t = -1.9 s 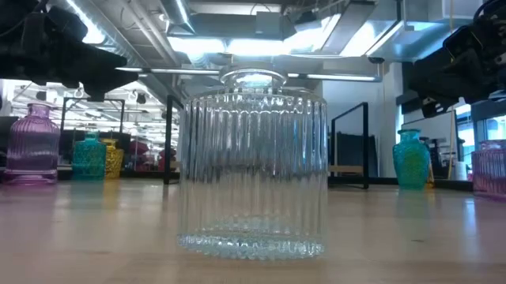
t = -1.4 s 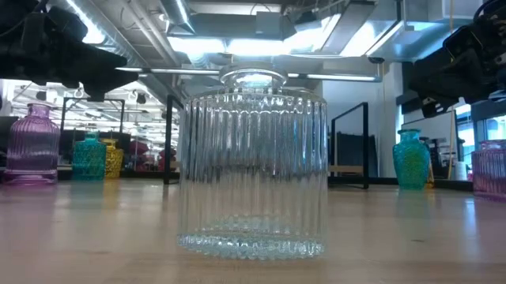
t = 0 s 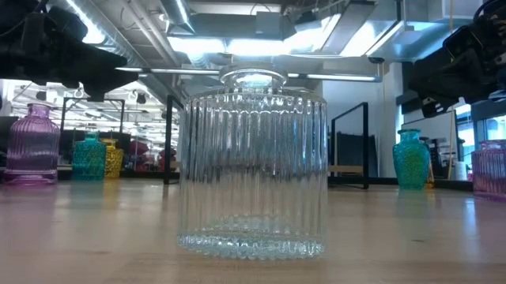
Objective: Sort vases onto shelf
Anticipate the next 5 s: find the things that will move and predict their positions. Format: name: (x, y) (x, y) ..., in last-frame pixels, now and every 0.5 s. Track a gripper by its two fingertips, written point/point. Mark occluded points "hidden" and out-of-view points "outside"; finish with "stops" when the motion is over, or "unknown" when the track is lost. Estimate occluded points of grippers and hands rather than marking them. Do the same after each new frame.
robot's left gripper: (138, 78)/(127, 64) (140, 64)/(134, 49) (138, 48)/(133, 31) (139, 50)/(133, 31) (150, 34)/(143, 15) (181, 18)/outside (185, 27)/(180, 7) stops
robot's right gripper: (411, 86)/(411, 86) (411, 82)/(410, 83) (398, 56)/(398, 57) (391, 57)/(391, 58) (384, 47)/(383, 52) (349, 22)/(344, 36) (300, 16)/(296, 32) (310, 63)/(302, 75) (311, 84)/(303, 92) (309, 94)/(302, 100) (306, 101)/(303, 103)

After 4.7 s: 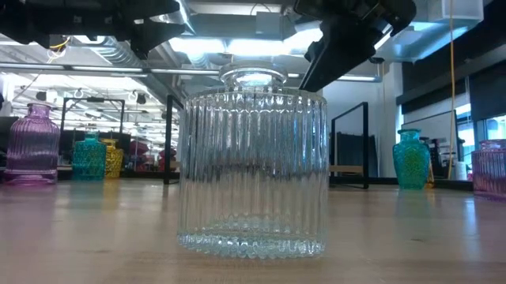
tall clear glass bottle vase: hidden hidden hidden (315, 133) (320, 139) (320, 148) (317, 149) (317, 149) (317, 144) (318, 138) (318, 132)
robot's right gripper: (307, 97)/(302, 101) (306, 102)/(304, 103) (303, 104)/(303, 104) (310, 84)/(310, 84) (315, 84)/(315, 84) (311, 98)/(309, 99) (318, 74)/(311, 83) (320, 109)/(313, 117) (317, 109)/(311, 115) (311, 108)/(308, 111) (319, 84)/(315, 88)

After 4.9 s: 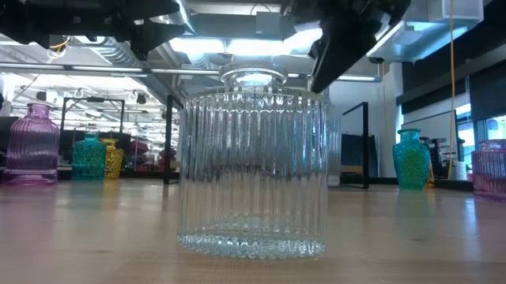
tall clear glass bottle vase: (318, 134) (319, 124) (321, 115) (323, 114) (322, 114) (320, 118) (319, 126) (320, 132) (322, 139) (323, 143) (323, 143)
robot's left gripper: (185, 29)/(180, 9) (185, 29)/(180, 9) (184, 52)/(183, 35) (177, 101)/(181, 93) (173, 111)/(181, 107) (178, 110)/(183, 103) stops
robot's right gripper: (316, 91)/(312, 95) (324, 65)/(322, 69) (321, 80)/(323, 81) (322, 83)/(324, 84) (322, 82)/(324, 84) (326, 89)/(330, 90) (321, 107)/(325, 108) (319, 122)/(323, 122) (320, 123)/(324, 124) (318, 122)/(325, 122) (304, 80)/(308, 84)

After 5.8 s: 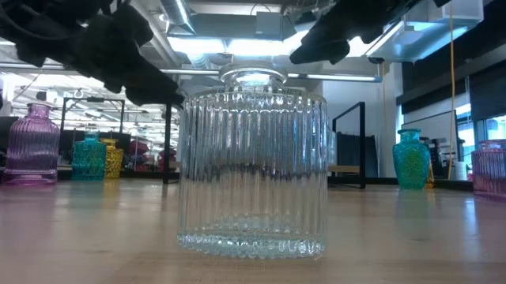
wide clear ribbed glass vase: (253, 164) (253, 164) (253, 164) (253, 164) (252, 163) (261, 157) (285, 143) (308, 129) (320, 121) (314, 122) (307, 123)
robot's left gripper: (183, 101)/(176, 89) (169, 97)/(152, 77) (171, 111)/(154, 92) (173, 110)/(157, 91) (173, 110)/(157, 91) (173, 111)/(156, 92) stops
robot's right gripper: (303, 46)/(293, 61) (294, 38)/(283, 67) (283, 6)/(253, 70) (245, 58)/(235, 98) (245, 80)/(239, 112) (243, 92)/(240, 105) (259, 95)/(255, 104) (295, 77)/(291, 83) (319, 72)/(316, 76) (308, 83)/(307, 84) (301, 100)/(302, 100)

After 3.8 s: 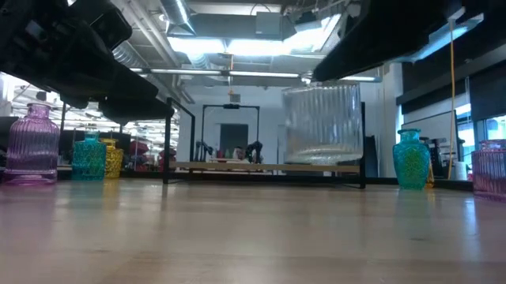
wide clear ribbed glass vase: (323, 121) (316, 122) (310, 123) (299, 131) (291, 166) (290, 167) (290, 167) (290, 167) (290, 167) (292, 167) (296, 164)
robot's left gripper: (172, 113)/(156, 94) (173, 113)/(158, 95) (173, 113)/(158, 95) (178, 112)/(165, 94) (180, 111)/(168, 93) (186, 112)/(176, 95) (249, 96)/(249, 84) (291, 124)/(297, 118) (291, 138)/(297, 133) (293, 144)/(297, 140) (294, 141)/(298, 138)
robot's right gripper: (317, 78)/(312, 82) (315, 73)/(314, 75) (302, 95)/(303, 95) (292, 106)/(291, 108) (286, 137)/(282, 138) (292, 132)/(286, 135) (352, 55)/(334, 68) (395, 58)/(369, 72) (390, 59)/(367, 73) stops

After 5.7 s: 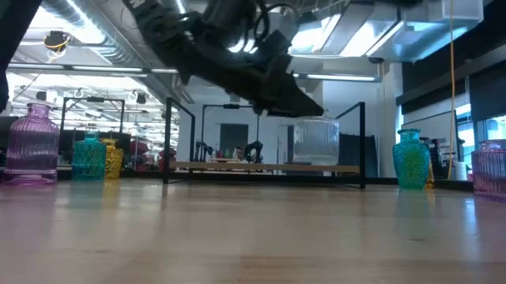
wide clear ribbed glass vase: (316, 139) (314, 116) (321, 126) (329, 137) (329, 141) (329, 145) (328, 147) stops
robot's left gripper: (316, 114)/(321, 111) (313, 89)/(317, 87) (325, 112)/(329, 111) (332, 117)/(337, 116) (329, 126)/(335, 126) (329, 130)/(337, 129) (328, 131)/(336, 130) (325, 130)/(336, 129) (329, 130)/(340, 130) (325, 123)/(335, 123) (300, 132)/(307, 132)
robot's right gripper: outside outside (333, 4)/(334, 9) (334, 11)/(334, 15) (334, 10)/(334, 14) (334, 9)/(333, 13) (334, 10)/(333, 14) (334, 10)/(333, 14) (335, 12)/(333, 16) stops

